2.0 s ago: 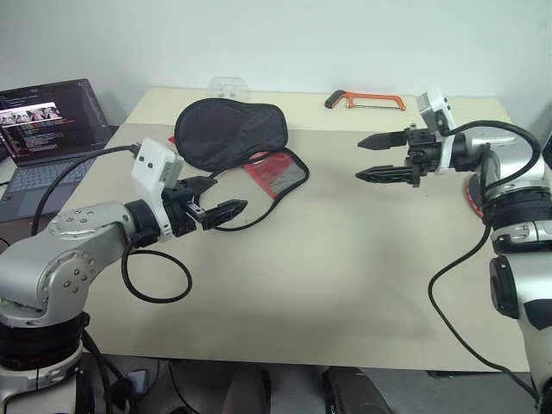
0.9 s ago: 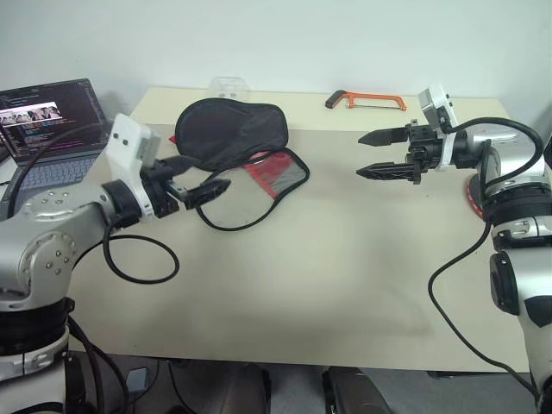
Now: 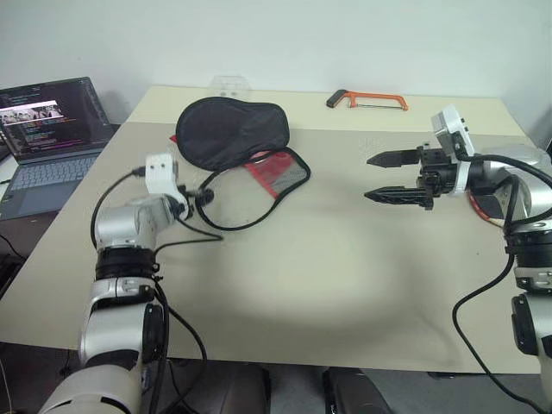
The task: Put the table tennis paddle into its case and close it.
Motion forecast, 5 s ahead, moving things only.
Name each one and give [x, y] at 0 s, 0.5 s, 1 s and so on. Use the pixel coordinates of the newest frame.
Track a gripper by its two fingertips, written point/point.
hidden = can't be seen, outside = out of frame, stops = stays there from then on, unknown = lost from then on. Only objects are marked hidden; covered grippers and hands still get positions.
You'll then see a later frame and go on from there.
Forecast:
black and red paddle case: [242, 160] [254, 158] [265, 156] [279, 183] [274, 193] [274, 178] [275, 178] [272, 179] [272, 179] [272, 179] [277, 180]
table tennis paddle: [507, 210] [520, 215] [520, 215] [516, 212] [517, 212] [520, 213] [517, 211] stops
left gripper: [188, 193]/[211, 195] [204, 198]/[226, 199] [228, 210]/[234, 213] [234, 212]/[235, 215] [213, 217]/[214, 221] [201, 178]/[199, 182] [205, 173]/[204, 178] [205, 163]/[204, 178] [207, 166]/[225, 175] [168, 203]/[191, 207] [207, 206]/[228, 210]

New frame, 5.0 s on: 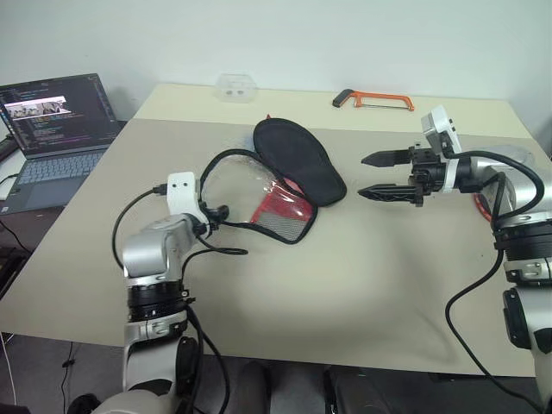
black and red paddle case: [277, 180] [284, 182] [298, 191] [319, 198] [339, 201] [354, 208] [354, 215] [332, 229] [322, 233] [316, 236] [310, 238]
blue and white plush keychain: [260, 144] [261, 145] [264, 148] [278, 144] [304, 145] [309, 153] [308, 154] [309, 154] [310, 157] [312, 160] [314, 163]
left gripper: [207, 206]/[228, 210] [216, 204]/[235, 208] [223, 201]/[226, 204] [243, 179]/[246, 183] [269, 175]/[272, 179] [280, 185]/[283, 188] [273, 199]/[275, 203] [250, 213]/[252, 216] [240, 211]/[242, 214] [233, 209]/[235, 213] [227, 208]/[229, 211]
right gripper: [361, 161]/[357, 191] [362, 164]/[359, 195] [361, 163]/[357, 194] [361, 163]/[357, 194] [362, 162]/[358, 192] [368, 163]/[363, 193] [368, 163]/[363, 194] [370, 163]/[364, 194] [372, 164]/[365, 194] [374, 165]/[367, 195] [376, 166]/[368, 195]

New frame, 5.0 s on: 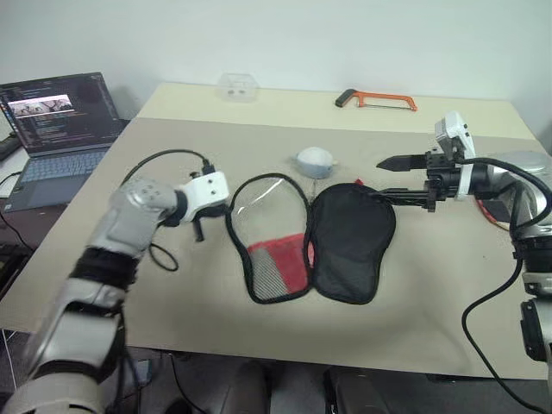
black and red paddle case: [310, 238] [326, 244] [329, 245] [328, 245] [326, 245] stops
table tennis paddle: [517, 212] [514, 211] [513, 210] [512, 210] [510, 209] [505, 207] [489, 202] [451, 164] [394, 189] [372, 227] [361, 220]
blue and white plush keychain: [314, 163] [310, 167] [309, 167] [308, 167] [307, 167] [304, 167] [302, 169] [302, 169] [305, 168] [299, 167] [300, 167]
left gripper: [227, 208]/[229, 211] [243, 214]/[245, 218] [236, 210]/[250, 221] [238, 206]/[258, 225] [268, 219]/[277, 247] [274, 227]/[281, 258] [267, 229]/[275, 260] [264, 227]/[272, 258] [266, 232]/[273, 262] [271, 236]/[277, 267] [271, 237]/[278, 267]
right gripper: [376, 166]/[368, 195] [378, 164]/[369, 192] [381, 158]/[368, 185] [432, 168]/[410, 185] [505, 216]/[480, 219] [511, 225]/[484, 226] [496, 222]/[480, 222] [457, 187]/[443, 189] [412, 217]/[397, 223] [393, 255]/[377, 260] [380, 241]/[363, 247]

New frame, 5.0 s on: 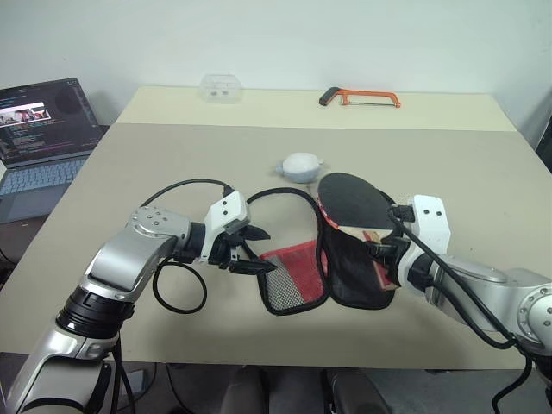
black and red paddle case: [323, 247] [323, 247] [323, 247] [323, 247] [323, 247] [323, 247] [327, 247] [333, 244] [356, 230] [365, 236] [370, 240]
table tennis paddle: [361, 220] [359, 230] [365, 229] [362, 231] [360, 233] [364, 233] [366, 233] stops
blue and white plush keychain: [300, 167] [300, 167] [300, 167] [303, 167] [305, 167] [308, 167] [310, 168] stops
left gripper: [271, 237]/[278, 267] [269, 239]/[276, 268] [269, 239]/[276, 268] [266, 240]/[273, 270] [260, 237]/[268, 266] [238, 218]/[253, 239] [245, 227]/[262, 242] [265, 226]/[278, 233] [320, 176]/[323, 180] [372, 192]/[374, 196] [402, 224]/[404, 229]
right gripper: [380, 241]/[363, 247] [376, 251]/[359, 256] [381, 247]/[365, 251] [376, 246]/[352, 249] [381, 231]/[353, 238] [399, 192]/[389, 225] [386, 196]/[378, 233] [383, 194]/[374, 231] [412, 172]/[398, 207] [427, 167]/[410, 202] [427, 166]/[410, 201]

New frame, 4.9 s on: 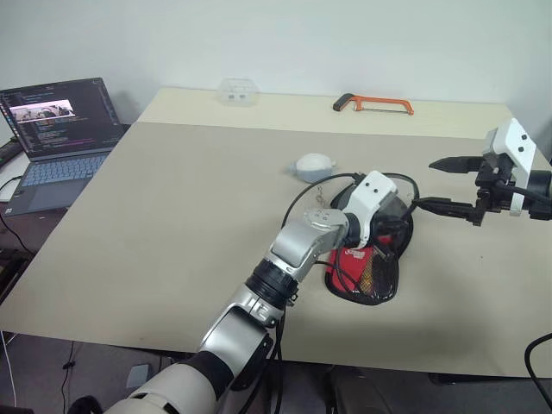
black and red paddle case: [371, 239] [369, 243] [369, 243] [370, 244] [368, 244] [357, 242] [345, 241] [342, 245] [344, 264] [349, 273] [354, 283]
table tennis paddle: [368, 234] [370, 234] [370, 235] [372, 235] [370, 235] [358, 233] [347, 232] [343, 236] [344, 256] [348, 263] [353, 270]
blue and white plush keychain: [312, 168] [312, 168] [312, 168] [312, 168] [310, 168] [299, 169] [287, 171] [284, 172] [290, 177] [296, 185] [302, 194]
left gripper: [405, 223]/[406, 227] [394, 232]/[396, 236] [382, 217]/[386, 243] [344, 219]/[358, 250] [299, 237]/[309, 273] [270, 251]/[277, 288] [263, 251]/[272, 287] [261, 249]/[271, 285] [260, 249]/[269, 285] [260, 247]/[270, 282] [259, 245]/[270, 280]
right gripper: [428, 166]/[411, 201] [423, 167]/[406, 201] [417, 171]/[401, 204] [408, 223]/[400, 236] [399, 261]/[396, 264] [375, 261]/[372, 266] [354, 252]/[352, 258] [350, 260]/[348, 266] [354, 291]/[354, 297] [362, 299]/[363, 304] [370, 306]/[372, 312]

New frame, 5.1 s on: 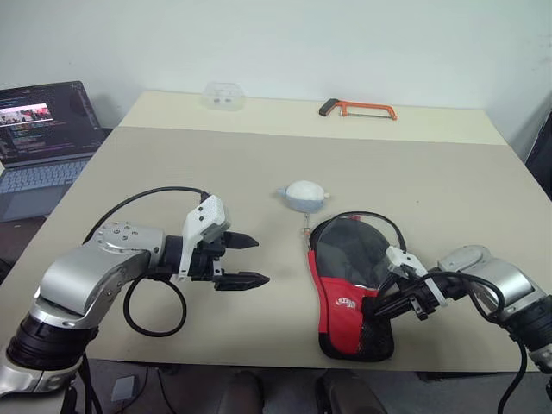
blue and white plush keychain: [304, 196] [304, 196] [309, 194] [310, 192] [311, 191] [310, 191] [311, 191] [313, 189] [322, 174] [338, 167] [367, 161]
white round object: hidden hidden hidden hidden hidden hidden hidden hidden hidden [10, 146] [33, 224]
left gripper: [259, 244]/[270, 279] [260, 241]/[271, 276] [262, 229]/[274, 261] [277, 188]/[292, 218] [296, 154]/[312, 182] [304, 179]/[312, 209] [311, 181]/[317, 206] [314, 187]/[315, 200] [323, 174]/[322, 184] [338, 169]/[336, 178] [367, 167]/[363, 175]
right gripper: [372, 308]/[373, 314] [382, 289]/[384, 312] [402, 260]/[399, 290] [362, 243]/[351, 269] [333, 228]/[314, 251] [338, 229]/[316, 252] [331, 230]/[309, 254] [342, 225]/[321, 244] [341, 225]/[321, 246] [331, 233]/[313, 255] [326, 238]/[308, 260]

